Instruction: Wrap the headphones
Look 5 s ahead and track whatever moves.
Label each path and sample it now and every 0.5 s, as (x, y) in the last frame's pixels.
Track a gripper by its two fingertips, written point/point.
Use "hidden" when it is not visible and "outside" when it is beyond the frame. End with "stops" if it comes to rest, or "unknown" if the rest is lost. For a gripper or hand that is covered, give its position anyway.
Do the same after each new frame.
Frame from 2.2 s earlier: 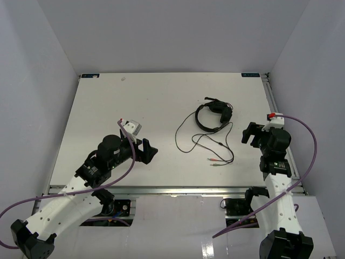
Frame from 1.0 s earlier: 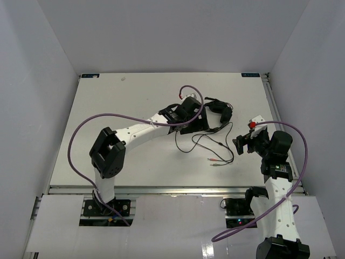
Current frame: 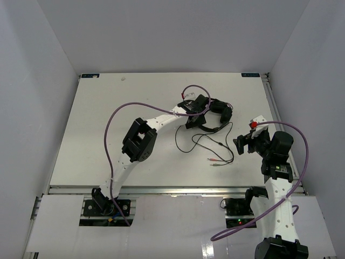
black wired headphones: (215, 115) (214, 115) (208, 117) (190, 115) (182, 117) (183, 117) (184, 110) (183, 91) (175, 63) (171, 50) (177, 67)
robot's left gripper: (192, 126)/(201, 123) (196, 124)/(198, 123) (191, 123)/(192, 123) (171, 108)/(173, 108) (156, 119)/(158, 119) (162, 114)/(163, 114) (162, 114)/(163, 114) (158, 93)/(160, 92) (147, 73)/(149, 72) (150, 63)/(151, 62) (150, 78)/(152, 77)
robot's right gripper: (234, 139)/(249, 131) (234, 139)/(250, 131) (231, 140)/(247, 129) (226, 144)/(236, 124) (217, 142)/(222, 122) (197, 131)/(200, 117) (185, 135)/(185, 119) (184, 144)/(184, 133) (187, 141)/(187, 140) (194, 123)/(194, 122) (198, 124)/(198, 124)

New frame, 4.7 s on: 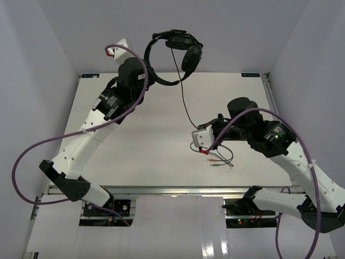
black wired headphones: (175, 56) (178, 76) (183, 98) (187, 120) (187, 129) (178, 121) (179, 125) (179, 135) (178, 135) (188, 122) (197, 101)
robot's left gripper: (150, 69)/(151, 68) (152, 86)/(154, 85) (164, 110)/(165, 110) (165, 117)/(166, 118) (164, 122)/(165, 122) (151, 116)/(153, 116) (155, 120)/(157, 120) (159, 124)/(160, 125) (158, 122)/(159, 123) (169, 105)/(171, 106) (173, 90)/(175, 90)
robot's right gripper: (198, 127)/(198, 127) (196, 112)/(196, 112) (194, 91)/(194, 91) (198, 83)/(199, 82) (195, 85)/(196, 83) (196, 89)/(196, 88) (194, 87)/(194, 86) (187, 84)/(187, 83) (198, 89)/(199, 89) (192, 111)/(193, 109) (186, 138)/(186, 134)

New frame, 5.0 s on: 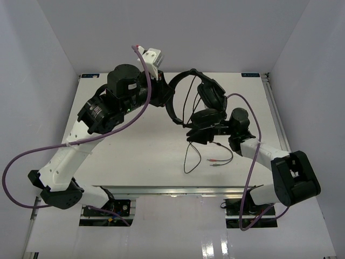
black wired headphones: (197, 100) (192, 62) (174, 52) (168, 68) (177, 105) (182, 131) (186, 140) (184, 142) (191, 123) (198, 97) (181, 60)
robot's left gripper: (173, 90)/(175, 90) (160, 60)/(162, 60) (139, 57)/(140, 56) (134, 70)/(136, 70) (149, 100)/(150, 100) (159, 124)/(160, 124) (166, 130)/(168, 131) (164, 128)/(166, 129) (169, 106)/(170, 107) (173, 85)/(175, 86) (147, 60)/(149, 60)
robot's right gripper: (186, 138)/(186, 134) (183, 148)/(182, 147) (182, 143)/(182, 143) (196, 123)/(196, 123) (194, 96)/(194, 96) (192, 89)/(192, 88) (188, 89)/(188, 88) (200, 96)/(200, 95) (194, 113)/(194, 112) (187, 133)/(187, 131) (188, 147)/(188, 146)

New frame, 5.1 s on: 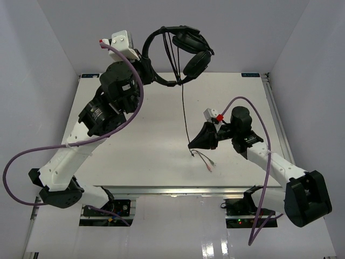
black wired headphones: (179, 55) (173, 67) (168, 81) (174, 127) (182, 147) (184, 147) (189, 138) (192, 138) (199, 119) (201, 113) (202, 104)
robot's left gripper: (147, 59)/(149, 59) (135, 59)/(136, 58) (140, 82)/(142, 82) (153, 118)/(154, 118) (168, 131)/(169, 132) (170, 130)/(171, 131) (172, 121)/(173, 122) (178, 118)/(179, 118) (180, 104)/(181, 105) (180, 98)/(181, 98) (178, 92)/(180, 92)
robot's right gripper: (188, 146)/(188, 146) (192, 143)/(191, 143) (199, 132)/(199, 131) (205, 111)/(205, 111) (196, 106)/(196, 106) (202, 108)/(202, 108) (198, 121)/(198, 121) (196, 134)/(197, 121) (195, 139)/(196, 124) (195, 141)/(194, 128) (195, 140)/(194, 132)

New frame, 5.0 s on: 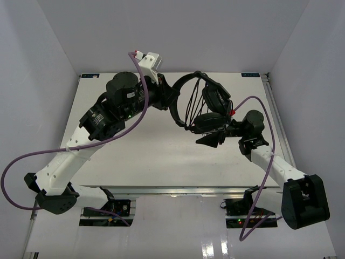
black wired headphones: (202, 104) (199, 90) (191, 77) (198, 101) (198, 127) (198, 137) (198, 138) (198, 136) (199, 139) (196, 139) (187, 135)
robot's left gripper: (178, 91)/(179, 92) (172, 84)/(174, 84) (164, 83)/(165, 82) (171, 102)/(173, 101) (177, 124)/(178, 124) (181, 131)/(182, 131) (180, 132)/(182, 132) (180, 128)/(182, 129) (179, 132)/(180, 132) (177, 133)/(178, 133) (168, 127)/(169, 127)
robot's right gripper: (195, 141)/(194, 132) (192, 133)/(192, 133) (195, 132)/(195, 132) (204, 127)/(204, 127) (206, 134)/(206, 134) (196, 140)/(196, 140) (197, 142)/(197, 142) (201, 138)/(200, 136) (203, 141)/(201, 126) (203, 142)/(199, 123) (207, 138)/(205, 117)

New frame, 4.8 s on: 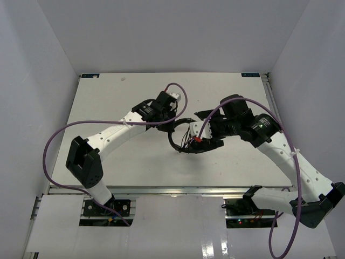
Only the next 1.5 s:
black wired headphones: (191, 136) (181, 132) (177, 134) (177, 134)
robot's left gripper: (172, 130)/(173, 131) (160, 130)/(162, 130) (150, 126)/(165, 128) (146, 116)/(162, 119)
robot's right gripper: (204, 140)/(201, 120) (218, 131)/(225, 111) (222, 148)/(232, 132) (228, 146)/(242, 135)

